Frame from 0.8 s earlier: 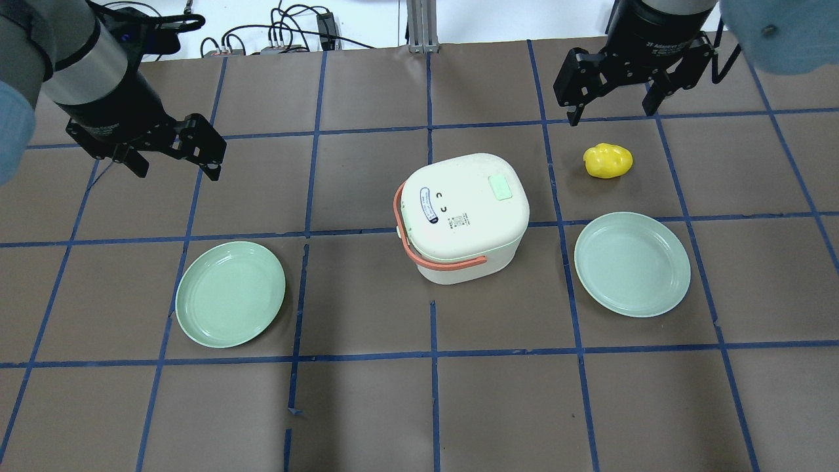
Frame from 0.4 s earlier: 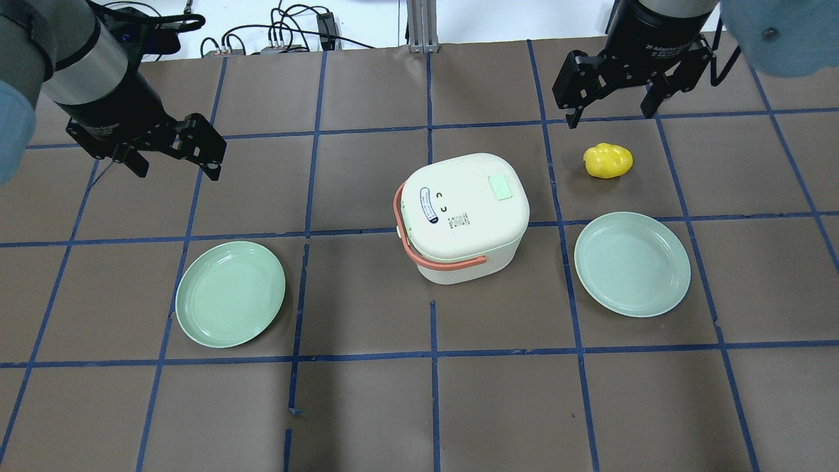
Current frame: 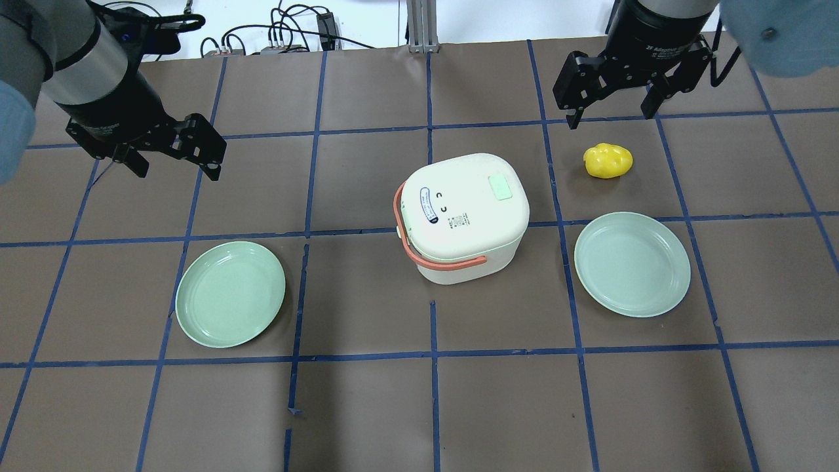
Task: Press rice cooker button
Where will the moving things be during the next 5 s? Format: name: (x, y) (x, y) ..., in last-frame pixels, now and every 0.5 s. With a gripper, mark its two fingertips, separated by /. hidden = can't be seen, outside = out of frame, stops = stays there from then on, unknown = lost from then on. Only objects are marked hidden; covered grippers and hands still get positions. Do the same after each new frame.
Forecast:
robot's right gripper: (573, 123)/(642, 114) (572, 124)/(641, 116) (571, 123)/(639, 115) (570, 123)/(640, 115) (536, 131)/(595, 130) (511, 162)/(519, 162) (509, 176)/(509, 176) (506, 178)/(507, 178) (506, 187)/(506, 187) stops

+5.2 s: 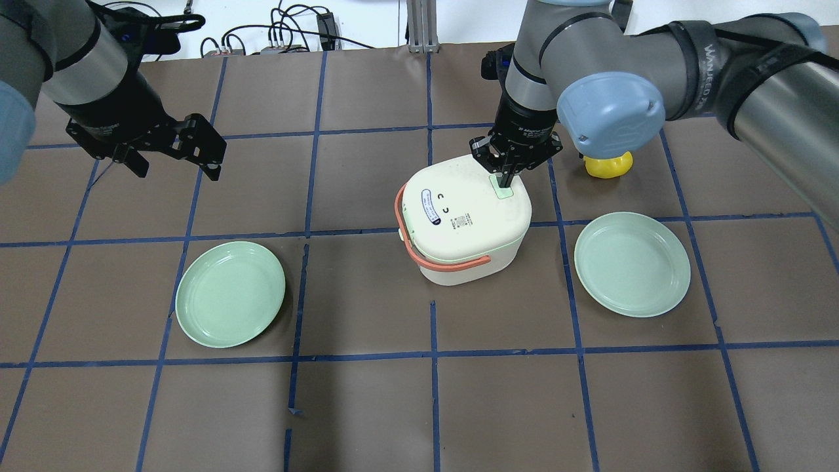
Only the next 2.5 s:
robot's right gripper: (501, 182)/(503, 182) (501, 148)/(532, 146) (544, 92)/(612, 83) stops

